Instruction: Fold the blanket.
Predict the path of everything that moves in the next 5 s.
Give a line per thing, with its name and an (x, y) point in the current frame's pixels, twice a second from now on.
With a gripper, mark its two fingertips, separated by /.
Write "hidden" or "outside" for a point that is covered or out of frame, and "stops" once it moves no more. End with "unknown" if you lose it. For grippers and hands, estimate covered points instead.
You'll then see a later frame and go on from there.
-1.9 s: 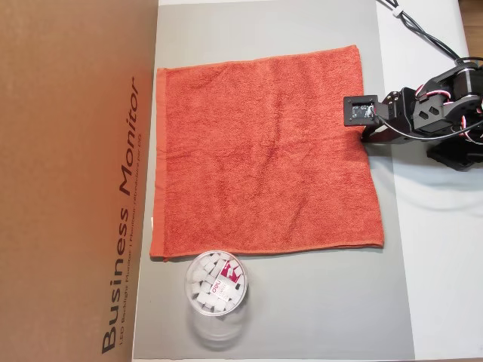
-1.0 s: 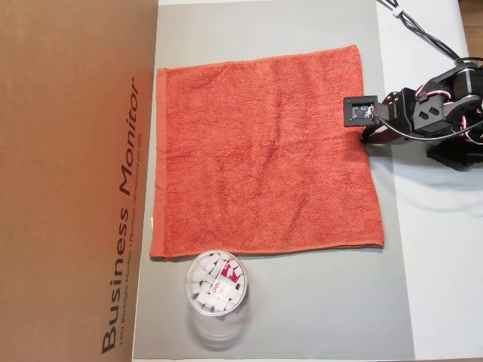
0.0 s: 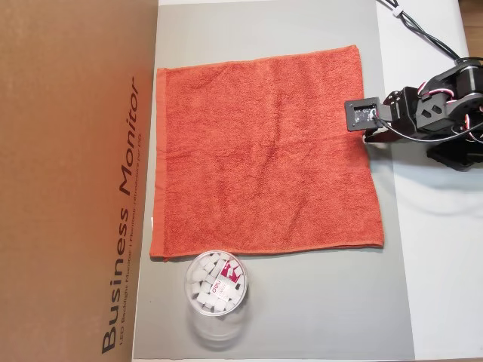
gripper: (365, 138)/(365, 138) (365, 130)/(365, 130) (363, 118)/(363, 118) (354, 92)/(354, 92) (368, 37)/(369, 36) (378, 16)/(391, 13) (364, 26)/(376, 23) (351, 43)/(363, 40) (343, 60)/(354, 55) (339, 63)/(350, 59) (343, 68)/(344, 68)

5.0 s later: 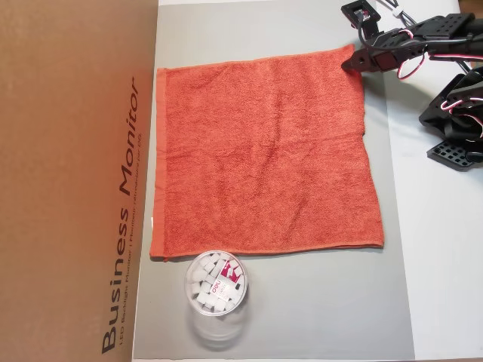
orange towel: (264, 153) (265, 150) (264, 145) (260, 146) (252, 153) (246, 163) (241, 177) (239, 184) stops
gripper: (343, 68)/(344, 68) (342, 63)/(342, 63) (328, 36)/(329, 36) (302, 36)/(302, 36) (260, 38)/(261, 38) (219, 92)/(219, 92) (198, 169)/(198, 169) (188, 211)/(188, 211) (181, 222)/(181, 221) (186, 233)/(186, 232) (193, 247)/(188, 238)

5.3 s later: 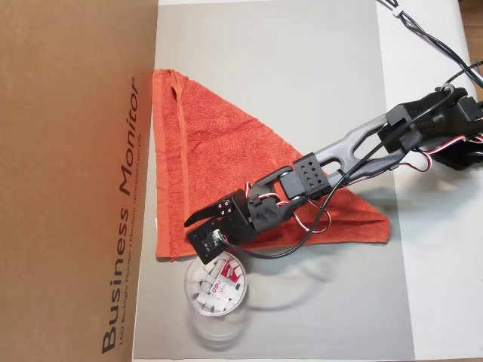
gripper: (192, 247)/(183, 232) (200, 247)/(190, 230) (228, 227)/(216, 209) (287, 198)/(274, 180) (330, 181)/(314, 165) (384, 188)/(366, 178) (399, 196)/(372, 187) (402, 208)/(375, 205) (391, 218)/(366, 218) (382, 226)/(358, 227) (381, 226)/(371, 227)

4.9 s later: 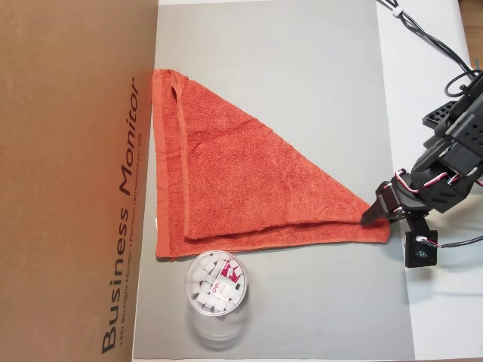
orange towel: (239, 186) (239, 185) (251, 181) (258, 183) (262, 183) (256, 178) (246, 171) (236, 163) stops
gripper: (380, 226)/(364, 227) (379, 224)/(379, 224) (399, 214)/(399, 214) (408, 233)/(408, 233) (416, 230)/(415, 230) (387, 209)/(386, 209) (331, 175)/(331, 174) (269, 120)/(269, 120) (213, 53)/(213, 53) (201, 9)/(201, 9) (244, 87)/(251, 71)

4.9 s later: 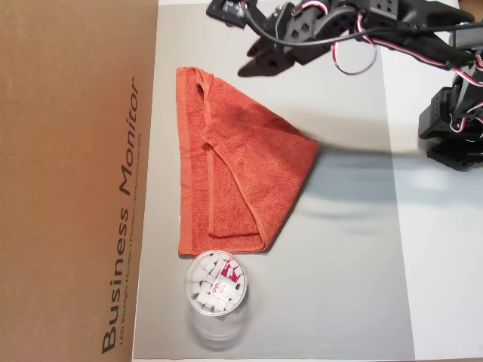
orange towel: (235, 164) (235, 164) (235, 164) (235, 164) (235, 164) (235, 164) (235, 164) (234, 163) (231, 157) (218, 121) (211, 106)
gripper: (237, 76)/(244, 61) (251, 103)/(259, 88) (242, 115)/(249, 101) (236, 141)/(243, 126) (238, 139)/(246, 124) (240, 148)/(246, 133) (236, 151)/(240, 143) (235, 148)/(235, 147) (230, 125)/(231, 124) (216, 62)/(216, 62) (196, 30)/(197, 29)

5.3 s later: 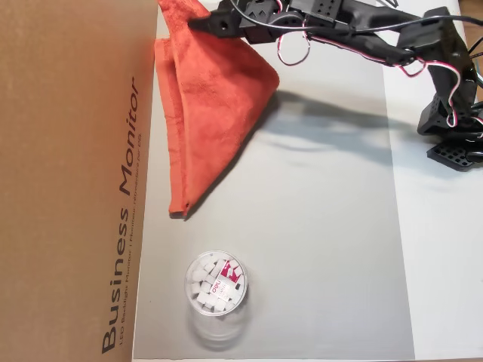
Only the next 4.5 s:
orange towel: (207, 97) (204, 86) (205, 84) (205, 88) (205, 91) stops
gripper: (187, 21)/(188, 21) (190, 13)/(190, 13) (199, 14)/(199, 14) (189, 6)/(195, 4) (189, 13)/(190, 12) (197, 1)/outside outside outside (174, 23)/(174, 23) (181, 52)/(181, 52)

